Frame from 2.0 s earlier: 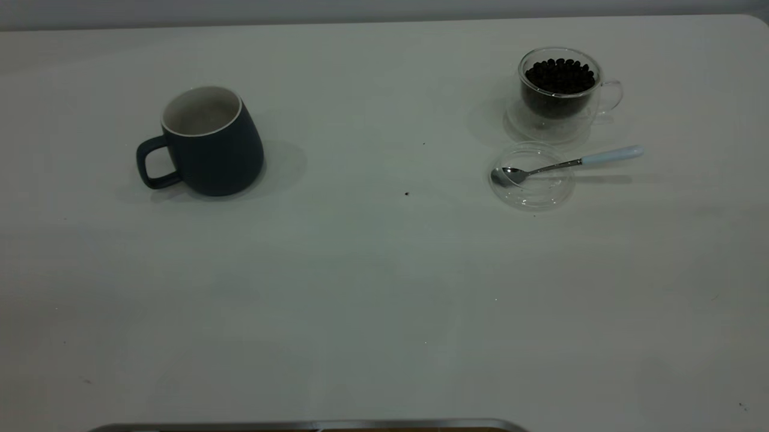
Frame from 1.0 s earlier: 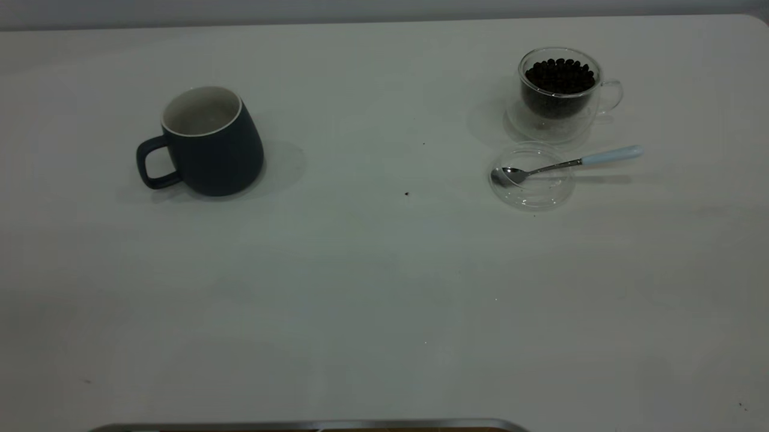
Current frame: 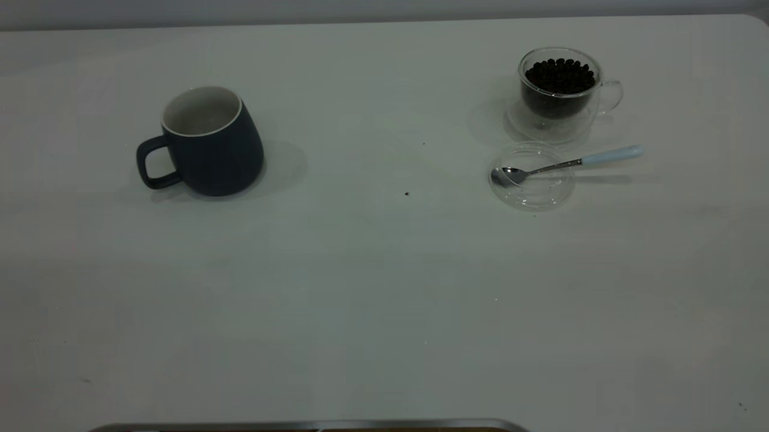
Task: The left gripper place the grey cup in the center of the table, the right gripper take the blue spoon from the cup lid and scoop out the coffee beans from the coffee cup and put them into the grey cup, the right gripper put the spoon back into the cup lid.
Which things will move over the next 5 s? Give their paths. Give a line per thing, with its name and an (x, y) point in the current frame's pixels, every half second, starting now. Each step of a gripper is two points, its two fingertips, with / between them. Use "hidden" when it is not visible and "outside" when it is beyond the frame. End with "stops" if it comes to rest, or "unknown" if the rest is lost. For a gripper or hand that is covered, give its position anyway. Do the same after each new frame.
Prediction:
dark grey mug: (207, 142) (207, 142) (207, 142) (207, 142) (207, 142) (247, 139) (288, 136) (329, 133) (356, 133) stops
robot's left gripper: outside outside outside outside/(40, 85) (105, 98)/(121, 124) (153, 106)/(155, 137) (199, 115)/(193, 147) (284, 115)/(280, 149) (313, 115)/(310, 149) (197, 13)/(211, 44) outside

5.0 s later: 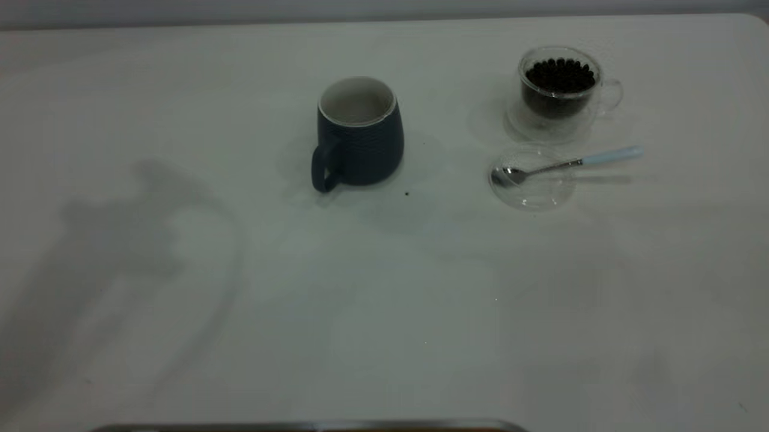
robot's right gripper: outside outside outside outside outside outside outside (743, 63)/outside (724, 99)/outside (656, 122)/(690, 139) (644, 124)/(665, 149)

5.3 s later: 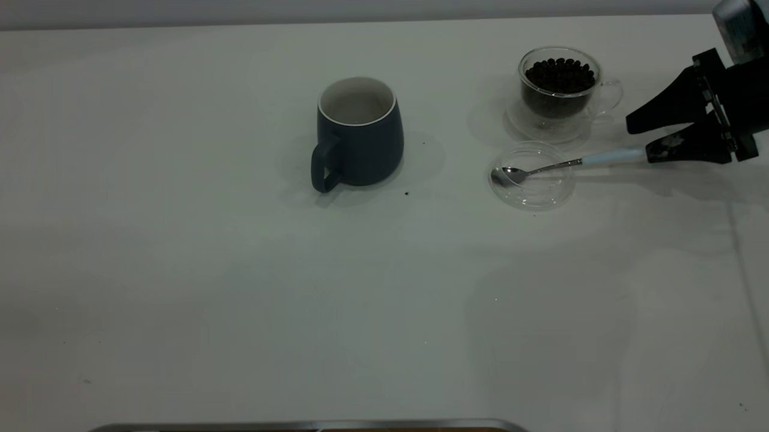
blue-handled spoon: (565, 166) (565, 166) (565, 166) (562, 161) (558, 157) (565, 94) (599, 51) (627, 41) (628, 50) (624, 59) (618, 69)
clear glass lid: (532, 176) (532, 176) (532, 176) (530, 176) (525, 176) (513, 178) stops
robot's right gripper: (630, 127)/(649, 155) (614, 135)/(631, 164) (589, 140)/(605, 169) (592, 150)/(600, 165) (592, 149)/(594, 154) (605, 91)/(606, 96) (624, 16)/(627, 22) (668, 33)/(671, 38) (666, 38)/(670, 43) (647, 51)/(651, 55) (642, 61)/(645, 66)

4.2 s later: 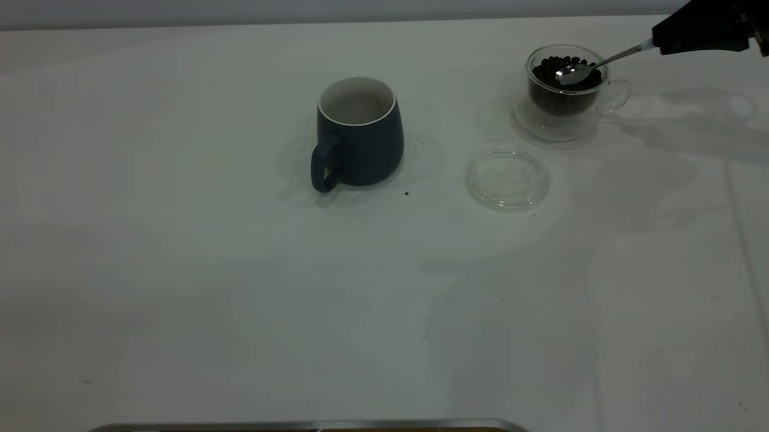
blue-handled spoon: (628, 53) (622, 62) (619, 68) (625, 61) (630, 55) (645, 45) (649, 43) (648, 38) (630, 24) (582, 17) (520, 16)
spoonful of coffee beans: (561, 79) (560, 81) (559, 81) (561, 78) (563, 74) (575, 61) (577, 56) (577, 50) (560, 37) (512, 33) (450, 33)
robot's right gripper: (659, 40)/(662, 45) (645, 55)/(649, 60) (641, 60)/(644, 64) (662, 55)/(665, 61) (660, 44)/(662, 51) (671, 37)/(672, 44) (678, 39)/(679, 47) (678, 36)/(680, 44) (677, 6)/(678, 14) (617, 12)/(619, 19) (557, 5)/(559, 13)

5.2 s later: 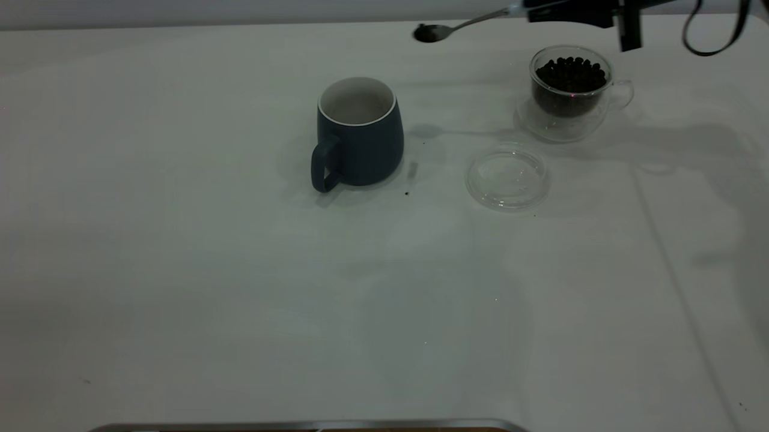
blue-handled spoon: (495, 16) (472, 28) (448, 40) (425, 52) (514, 51) (572, 97) (557, 138) (534, 161) (523, 171) stops
clear glass lid: (508, 179) (508, 179) (508, 179) (508, 179) (508, 179) (508, 179) (503, 179) (494, 181) stops
robot's right gripper: (528, 4)/(530, 12) (465, 26)/(468, 33) (454, 46)/(458, 50) (451, 36)/(454, 38) outside (615, 89)/(618, 93) (598, 133)/(601, 137) (559, 156)/(562, 162) (553, 164)/(571, 185) (592, 108)/(621, 120) outside

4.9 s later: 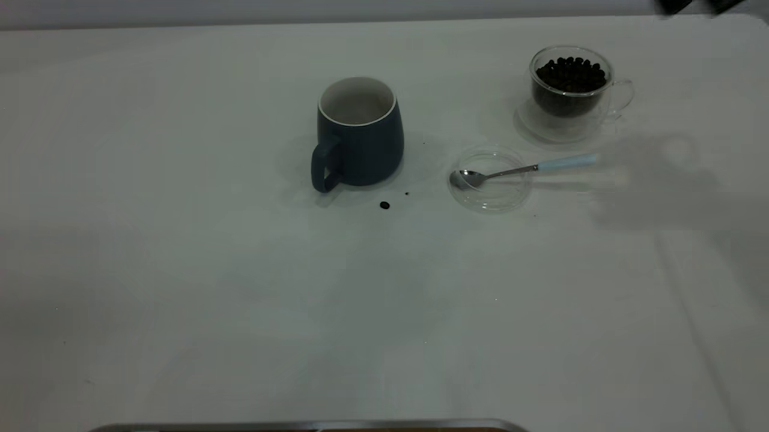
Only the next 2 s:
robot's right gripper: (662, 9)/(706, 10) outside outside outside outside

